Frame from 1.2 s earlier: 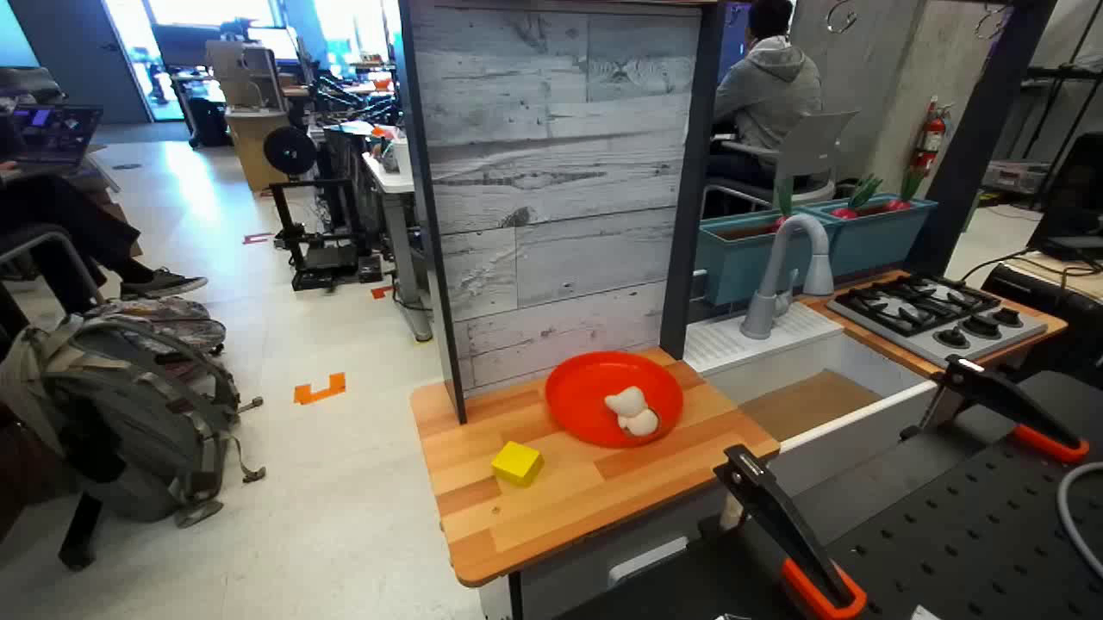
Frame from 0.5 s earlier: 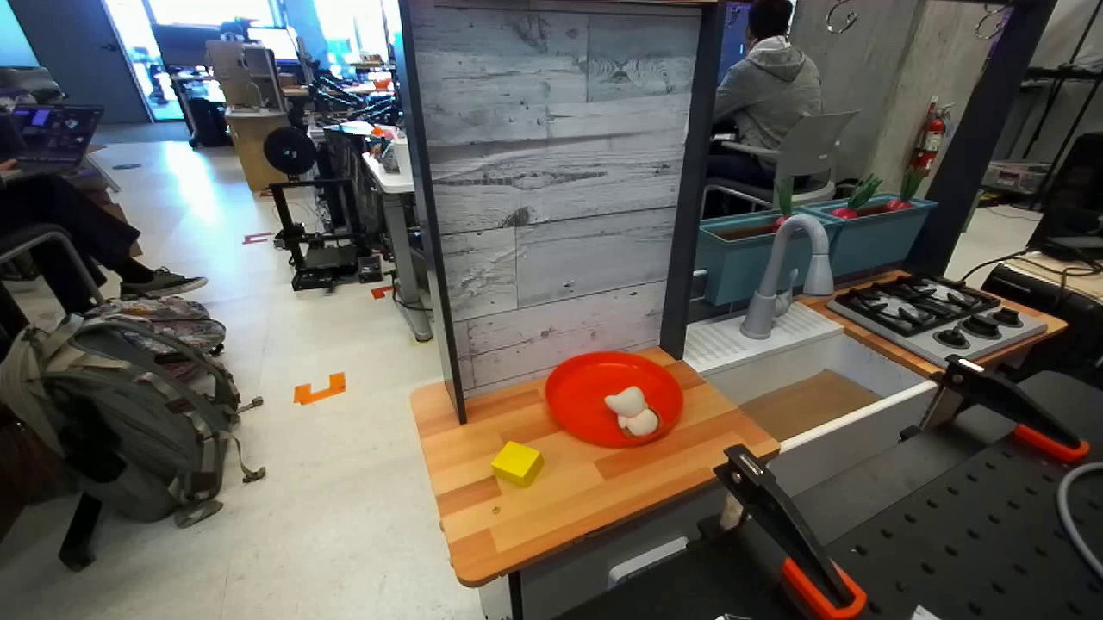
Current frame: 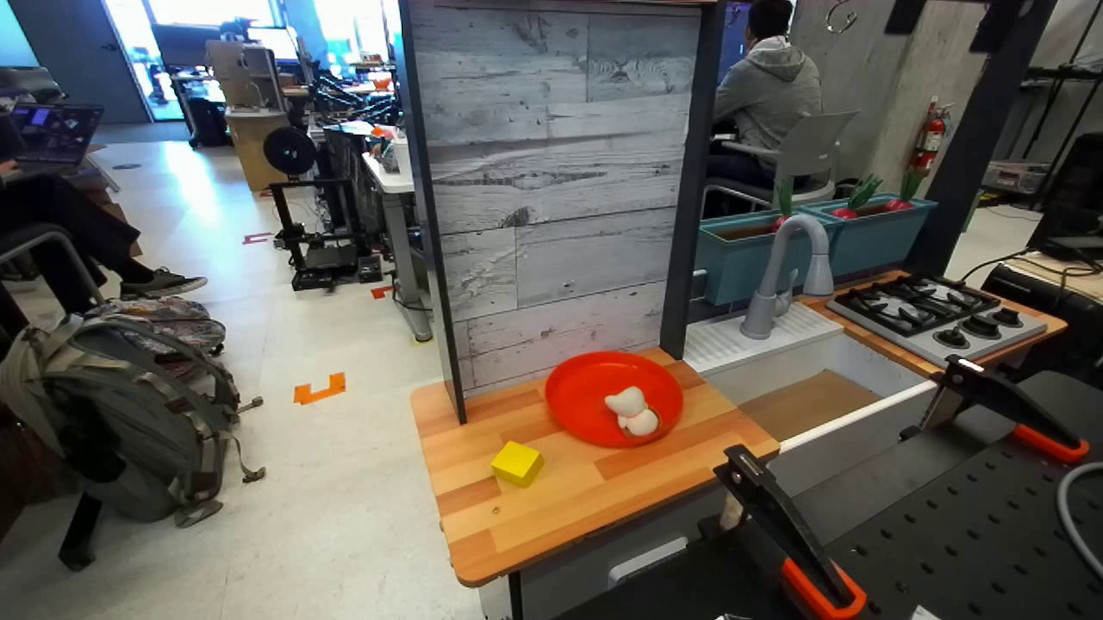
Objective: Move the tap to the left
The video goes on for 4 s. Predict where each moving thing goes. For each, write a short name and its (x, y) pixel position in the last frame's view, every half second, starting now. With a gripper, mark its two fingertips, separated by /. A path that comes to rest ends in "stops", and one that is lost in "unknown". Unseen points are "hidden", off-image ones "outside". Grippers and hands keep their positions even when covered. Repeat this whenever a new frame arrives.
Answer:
gripper: (984, 50)/(905, 35) (898, 174)/(832, 167) (872, 235)/(813, 230) (848, 260)/(793, 257) (830, 271)/(802, 269) (830, 271)/(812, 270) (786, 270)/(767, 265) (722, 252)/(704, 243) (745, 252)/(704, 232)

